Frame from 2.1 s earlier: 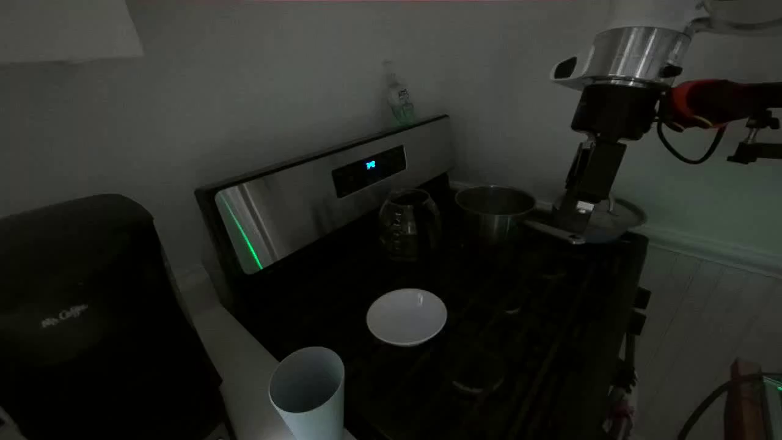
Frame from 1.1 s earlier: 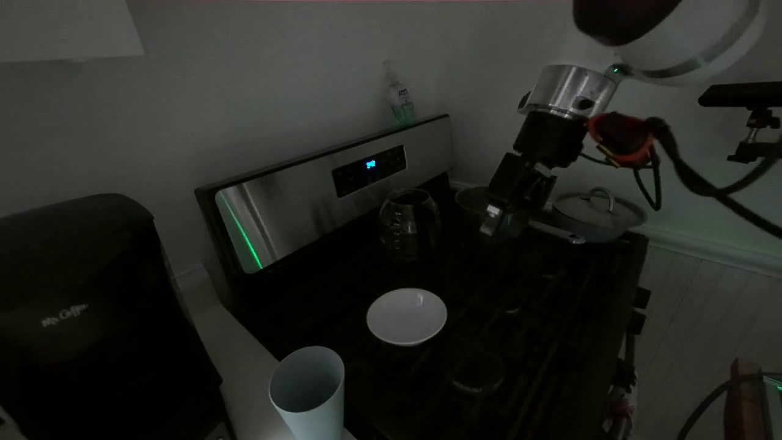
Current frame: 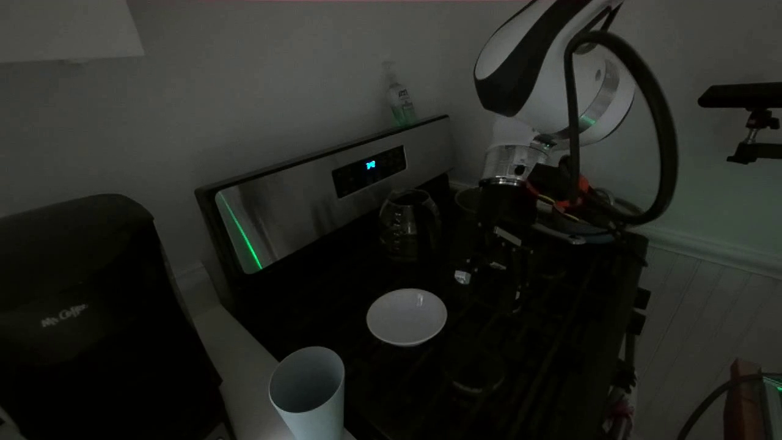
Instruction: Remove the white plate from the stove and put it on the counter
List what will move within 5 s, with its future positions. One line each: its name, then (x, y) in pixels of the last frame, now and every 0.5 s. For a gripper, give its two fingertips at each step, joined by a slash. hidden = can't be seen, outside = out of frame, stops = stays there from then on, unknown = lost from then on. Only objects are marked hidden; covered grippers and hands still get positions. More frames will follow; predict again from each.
gripper: (505, 320)/(465, 311) (511, 342)/(469, 332) (537, 375)/(490, 365) (530, 362)/(481, 349) (521, 346)/(464, 329) (505, 325)/(450, 307) (490, 316)/(440, 299) (480, 324)/(432, 313) (468, 318)/(424, 310) (452, 317)/(414, 310) (440, 322)/(425, 320)

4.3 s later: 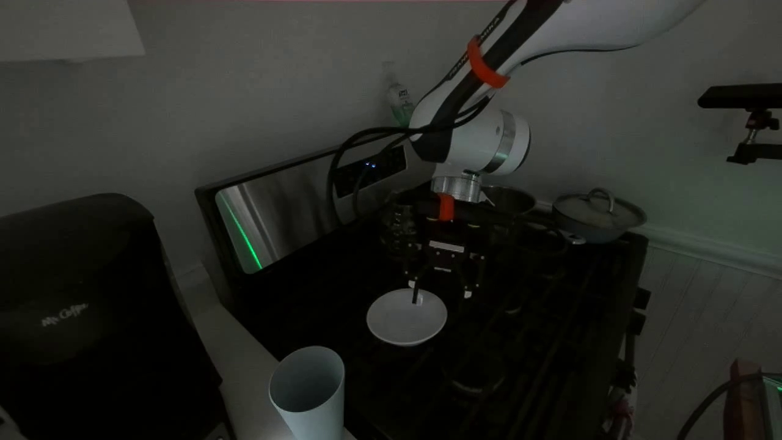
white plate: (407, 317) (401, 311) (395, 305) (393, 301) (396, 301) (400, 299) (409, 301) (431, 316) (447, 329) (431, 335) (430, 342)
gripper: (459, 315)/(416, 308) (445, 321)/(421, 317) (433, 314)/(425, 312) (426, 298)/(422, 297) (429, 299)/(425, 298) (430, 295)/(427, 294) (441, 304)/(439, 303) (477, 328)/(475, 328) (472, 315)/(471, 315) (452, 318)/(451, 319) (445, 317)/(444, 318)

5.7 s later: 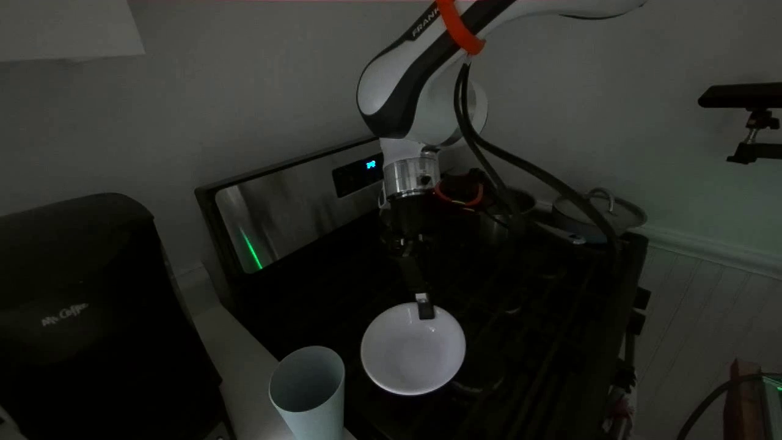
white plate: (413, 348) (382, 388) (379, 416) (389, 434) (400, 438) (404, 439) hidden hidden hidden hidden hidden
light blue cup: (309, 396) (290, 401) (285, 406) (287, 415) (292, 420) (292, 420) (285, 421) (277, 422) (269, 423) stops
gripper: (431, 323)/(429, 324) (400, 356)/(398, 358) (397, 387)/(395, 389) (396, 403)/(395, 405) (408, 410)/(407, 413) (404, 413)/(403, 415) (391, 427)/(391, 431) outside outside outside outside

